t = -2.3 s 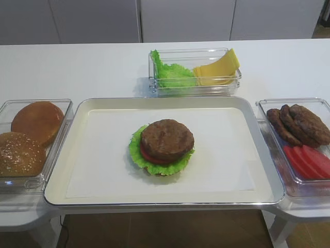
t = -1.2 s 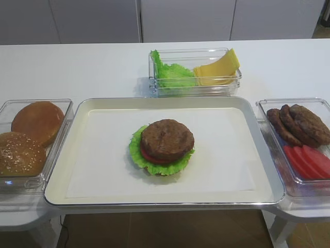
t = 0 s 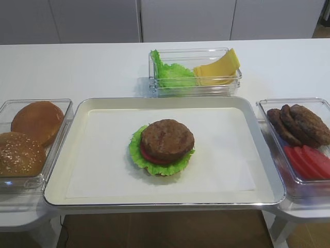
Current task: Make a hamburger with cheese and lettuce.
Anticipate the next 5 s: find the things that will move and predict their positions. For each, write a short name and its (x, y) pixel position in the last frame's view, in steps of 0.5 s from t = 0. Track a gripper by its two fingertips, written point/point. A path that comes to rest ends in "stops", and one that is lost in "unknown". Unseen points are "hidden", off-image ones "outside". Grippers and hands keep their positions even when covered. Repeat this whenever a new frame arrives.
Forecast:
yellow cheese slice: (220, 68) (220, 68) (220, 68) (220, 68) (220, 68) (220, 68) (220, 68) (220, 67) (228, 55) (233, 38) (241, 18)
robot's right gripper: outside (305, 38)/outside (255, 26)/(272, 31) (232, 43)/(245, 48) (227, 49)/(235, 53) (228, 49)/(233, 52) (229, 50)/(230, 51) (229, 48)/(230, 49) (231, 31)/(233, 32) (234, 12)/(235, 13) outside

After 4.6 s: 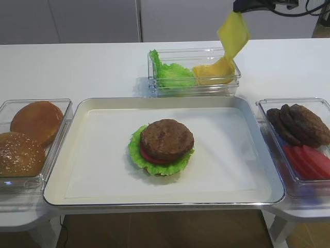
yellow cheese slice: (234, 35) (243, 14) (230, 27) (200, 67) (171, 108) (145, 132) (150, 137) (156, 141) (159, 144) (162, 144) (163, 141)
robot's right gripper: (235, 6)/(237, 7) outside outside (214, 15)/(216, 16) (164, 64)/(166, 64) (133, 96)/(135, 96) (136, 104)/(138, 104) (149, 109)/(151, 108) (158, 117)/(160, 116) (166, 114)/(168, 113) (166, 108)/(168, 107)

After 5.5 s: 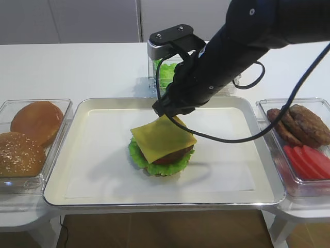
robot's right gripper: (166, 113)/(168, 112) (171, 115)/(173, 114) (163, 120)/(181, 108) (179, 98)/(202, 86) (245, 79)/(272, 74) (308, 55)/outside outside outside stops

